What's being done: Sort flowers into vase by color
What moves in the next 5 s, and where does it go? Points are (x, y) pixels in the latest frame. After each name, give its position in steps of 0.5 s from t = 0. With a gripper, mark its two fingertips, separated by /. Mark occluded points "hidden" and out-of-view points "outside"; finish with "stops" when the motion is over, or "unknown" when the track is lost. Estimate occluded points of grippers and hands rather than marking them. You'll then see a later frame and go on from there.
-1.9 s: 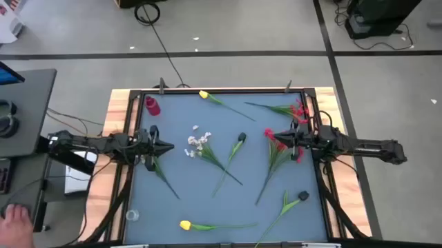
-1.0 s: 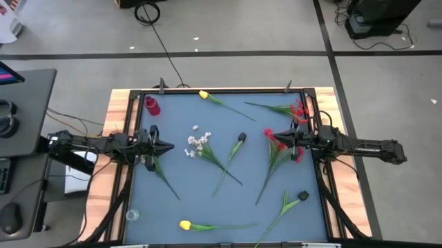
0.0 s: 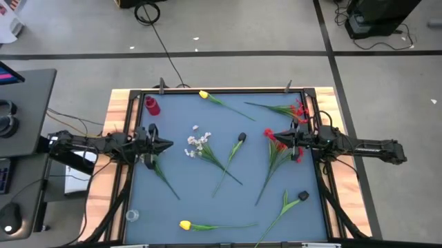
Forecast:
red flower bunch: (279, 156) (279, 156) (279, 156) (279, 156) (279, 156) (279, 156) (273, 152) (259, 142) (245, 133) (227, 122) (216, 116)
robot's left gripper: (173, 143)/(173, 144) (172, 139)/(171, 140) (173, 137)/(172, 138) (176, 135)/(176, 135) (176, 139)/(176, 140) (179, 141)/(179, 142) (174, 142)/(176, 146) (173, 142)/(175, 146) (185, 141)/(187, 146) (202, 143)/(202, 149) (210, 134)/(211, 144)
robot's right gripper: (273, 136)/(273, 135) (282, 115)/(282, 115) (279, 113)/(278, 113) (263, 109)/(264, 111) (261, 144)/(265, 144) (272, 163)/(283, 164) (270, 162)/(283, 166) (271, 160)/(272, 161) (241, 141)/(242, 141) (215, 133)/(215, 132) (213, 133)/(213, 132)

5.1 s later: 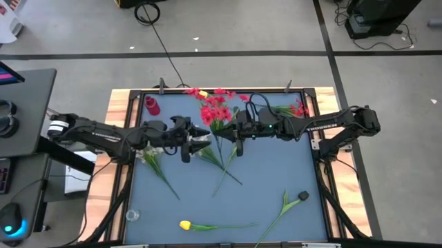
red flower bunch: (215, 116) (207, 109) (182, 112) (173, 112) (164, 112) (157, 113) (161, 114) (164, 115) (162, 134) (139, 159) (93, 188)
robot's left gripper: (211, 132)/(212, 142) (215, 132)/(215, 143) (197, 134)/(197, 141) (186, 141)/(186, 141) (181, 140)/(181, 141) (171, 138)/(171, 138) (172, 139)/(172, 139) (172, 139)/(172, 139) (169, 152)/(169, 152) (143, 182)/(143, 182) (113, 203)/(113, 203)
robot's right gripper: (213, 132)/(213, 131) (202, 125)/(202, 123) (182, 133)/(182, 131) (178, 133)/(177, 129) (191, 134)/(190, 129) (225, 134)/(225, 129) (252, 141)/(252, 137) (266, 135)/(266, 131) stops

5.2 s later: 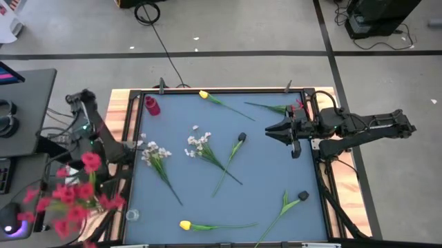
red flower bunch: (75, 199) (91, 210) (99, 210) (108, 212) (118, 211) (127, 210) (133, 210) stops
robot's left gripper: (106, 211)/(106, 211) (117, 219)/(116, 219) (124, 213)/(124, 213) (130, 211)/(129, 211) (136, 214)/(132, 217) (140, 213)/(135, 216) (135, 215)/(126, 220) (131, 208)/(118, 215) (133, 164)/(124, 174) (142, 139)/(139, 149) (144, 134)/(143, 141)

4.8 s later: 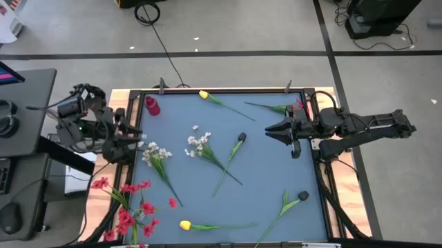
black tulip: (232, 157) (232, 157) (232, 157) (232, 157) (232, 157) (231, 156) (222, 144) (219, 125) (209, 122) (208, 123) (196, 122)
robot's left gripper: (143, 133)/(142, 140) (148, 142)/(147, 150) (157, 148)/(157, 156) (174, 147)/(175, 155) (186, 151)/(187, 159) (189, 150)/(191, 157) (192, 147)/(194, 154) (200, 142)/(199, 152) (207, 133)/(207, 142) (209, 135)/(209, 137) (199, 131)/(199, 131)
robot's right gripper: (265, 134)/(265, 130) (266, 120)/(266, 116) (236, 123)/(237, 122) (235, 145)/(238, 146) (233, 149)/(240, 151) (233, 146)/(236, 147) (219, 137)/(220, 137) (217, 120)/(217, 120) (205, 117)/(205, 117) (205, 120)/(205, 119) (217, 121)/(217, 115)

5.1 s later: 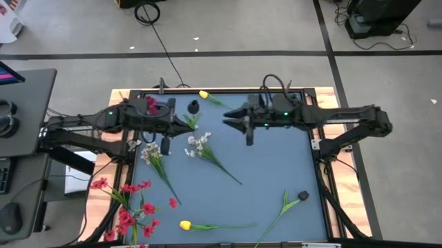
black tulip: (193, 121) (177, 118) (161, 118) (143, 129) (117, 145) (97, 162) (107, 164) (115, 169) (118, 167) (131, 166) (125, 173)
robot's left gripper: (194, 129)/(194, 129) (180, 125)/(180, 125) (165, 126)/(165, 126) (156, 133)/(156, 133) (123, 156)/(123, 156) (94, 174)/(94, 174) (112, 175)/(112, 175) (117, 181)/(117, 181) (121, 176)/(121, 176) (137, 177)/(137, 177) (125, 185)/(125, 185)
robot's right gripper: (224, 122)/(225, 116) (254, 120)/(255, 114) (257, 121)/(257, 115) (255, 121)/(256, 115) (255, 121)/(256, 115) (255, 121)/(256, 115) (254, 119)/(255, 113) stops

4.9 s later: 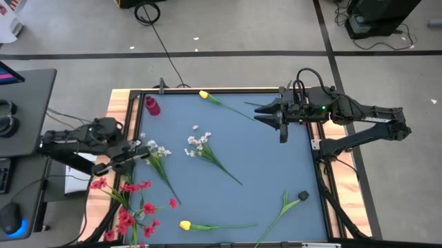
black tulip: (131, 173) (99, 172) (100, 178) (102, 184) (108, 189) (114, 192) (115, 191) stops
robot's left gripper: (131, 184)/(131, 184) (102, 184)/(102, 184) (104, 188)/(104, 188) (110, 195)/(110, 195) (118, 196)/(117, 196) (127, 197)/(121, 199) (118, 197)/(107, 199) (118, 193)/(94, 199) (143, 172)/(126, 185) (170, 157)/(164, 166) (189, 127)/(187, 134)

